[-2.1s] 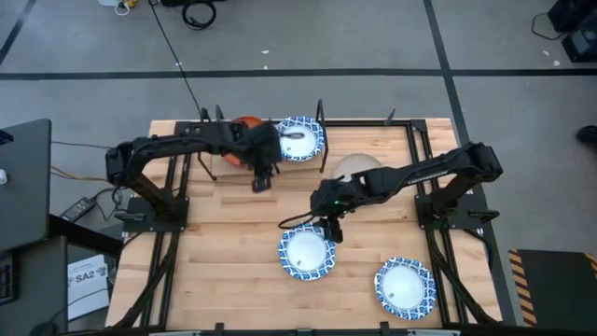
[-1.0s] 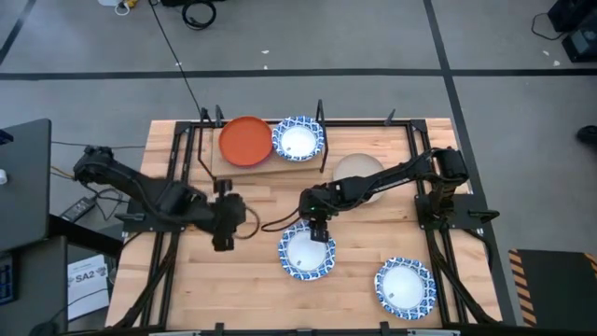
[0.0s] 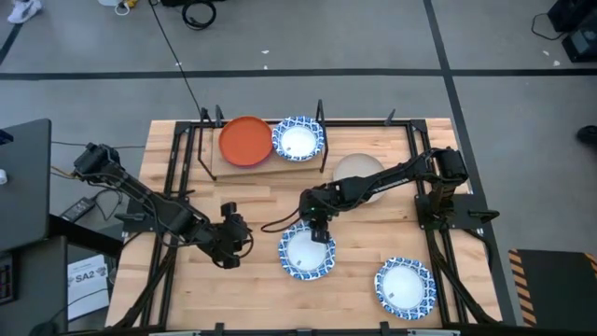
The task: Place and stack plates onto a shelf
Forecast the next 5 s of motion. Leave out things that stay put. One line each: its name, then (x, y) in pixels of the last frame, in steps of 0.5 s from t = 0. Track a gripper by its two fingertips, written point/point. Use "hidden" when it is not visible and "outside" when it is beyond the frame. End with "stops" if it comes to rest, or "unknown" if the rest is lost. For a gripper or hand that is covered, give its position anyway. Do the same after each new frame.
blue patterned paper plate: (307, 251) (307, 250) (305, 247) (298, 236) (287, 211) (284, 170) (288, 138) (290, 133) (293, 129) stops
robot's right gripper: (309, 227)/(309, 220) (311, 227)/(311, 222) (309, 225)/(309, 224) (307, 216)/(307, 216) (296, 193)/(296, 193) (291, 150)/(291, 149) (307, 109)/(307, 109) (312, 106)/(313, 106) (310, 108)/(311, 108) (311, 114)/(311, 113) (311, 115)/(312, 114)

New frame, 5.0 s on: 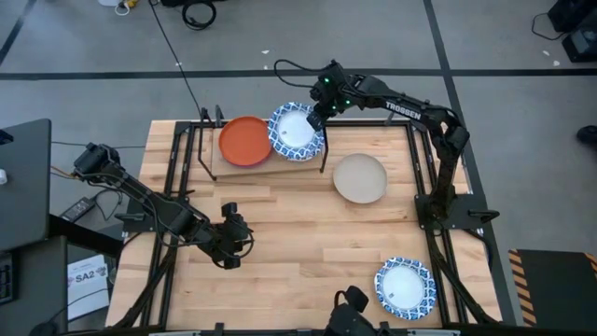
robot's right gripper: (311, 115)/(312, 114) (312, 115)/(313, 113) (310, 116)/(315, 111) (310, 116)/(315, 111) (313, 117)/(318, 111) (325, 120)/(329, 114) (341, 134)/(344, 128) (354, 144)/(357, 137) (373, 154)/(377, 148) (376, 162)/(380, 157) (375, 169)/(380, 164)

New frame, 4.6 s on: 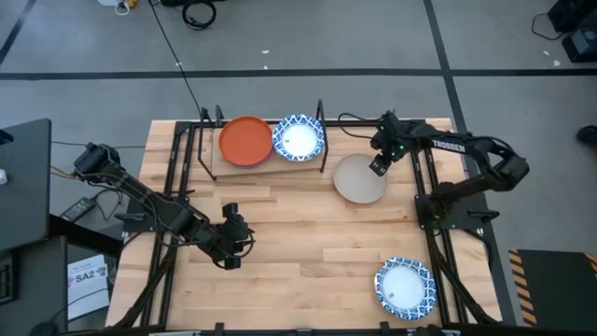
beige plate: (360, 178) (361, 179) (361, 181) (354, 192) (346, 204) (331, 203) (314, 200) (307, 193) (304, 188) (300, 185) (297, 181)
robot's left gripper: (255, 233)/(255, 241) (255, 233)/(255, 241) (255, 233)/(255, 241) (255, 233)/(255, 241) (258, 226)/(260, 234) (265, 216)/(267, 223) (271, 198)/(274, 204) (273, 184)/(278, 190) (274, 184)/(279, 190) (273, 181)/(277, 187) (272, 176)/(274, 178)
robot's right gripper: (376, 164)/(381, 159) (375, 170)/(380, 165) (375, 168)/(376, 167) (370, 170)/(370, 170) (360, 184)/(360, 184) (343, 189)/(344, 189) (331, 182)/(332, 181) (326, 174)/(327, 174) (327, 170)/(327, 170) stops

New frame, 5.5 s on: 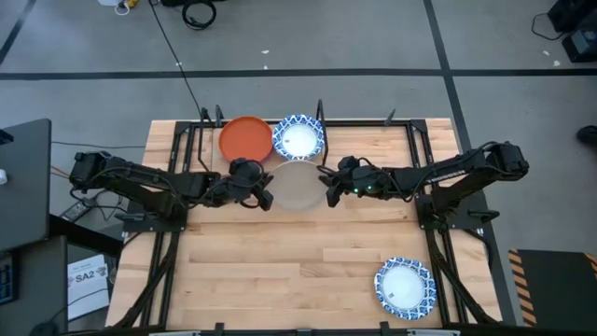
beige plate: (297, 186) (297, 189) (294, 203) (291, 227) (281, 220) (263, 171) (241, 134) (239, 131) (242, 136) stops
robot's left gripper: (273, 177)/(274, 178) (273, 177)/(274, 179) (270, 185)/(271, 186) (273, 203)/(273, 204) (265, 195)/(265, 196) (244, 149)/(244, 149) (216, 116)/(217, 116) (216, 116)/(217, 117) (221, 122)/(222, 122) stops
robot's right gripper: (319, 175)/(321, 174) (316, 178)/(321, 172) (314, 181)/(317, 171) (331, 167)/(334, 156) (333, 172)/(335, 162) stops

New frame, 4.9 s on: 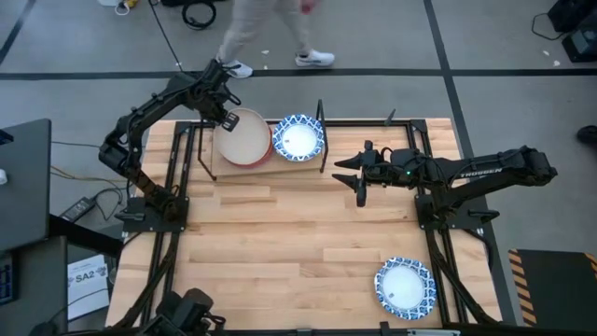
robot's left gripper: (222, 121)/(223, 122) (220, 119)/(226, 123) (220, 119)/(227, 123) (227, 120)/(234, 125) (251, 142)/(256, 149) (281, 170)/(284, 180) (291, 210)/(292, 220) stops
robot's right gripper: (332, 174)/(334, 164) (332, 174)/(334, 164) (332, 174)/(334, 164) (332, 174)/(334, 164) (332, 178)/(334, 168) (338, 203)/(337, 192) (361, 241)/(359, 232) (388, 263)/(385, 254) (388, 259)/(386, 249) (390, 261)/(389, 251) (394, 263)/(393, 253)

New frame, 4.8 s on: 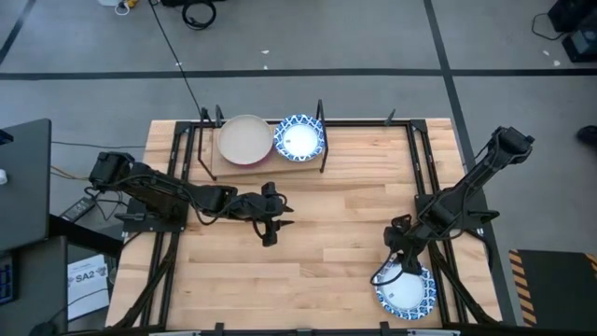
blue patterned paper plate: (405, 288) (405, 288) (405, 288) (405, 288) (404, 288) (400, 288) (373, 278) (344, 259) (323, 235) (315, 204) (310, 172)
robot's left gripper: (294, 211)/(294, 221) (294, 211)/(294, 221) (294, 211)/(294, 221) (294, 211)/(294, 221) (294, 211)/(294, 221) (294, 210)/(294, 221) (280, 202)/(280, 213) (255, 199)/(255, 211) (236, 197)/(235, 208) (229, 195)/(228, 207) (228, 193)/(227, 204)
robot's right gripper: (393, 263)/(392, 254) (396, 265)/(395, 255) (396, 265)/(395, 255) (398, 265)/(397, 257) (397, 262)/(397, 260) (394, 260)/(394, 260) (372, 253)/(372, 253) (350, 234)/(350, 234) (337, 211)/(337, 211) (329, 185)/(329, 185) (332, 153)/(332, 153)

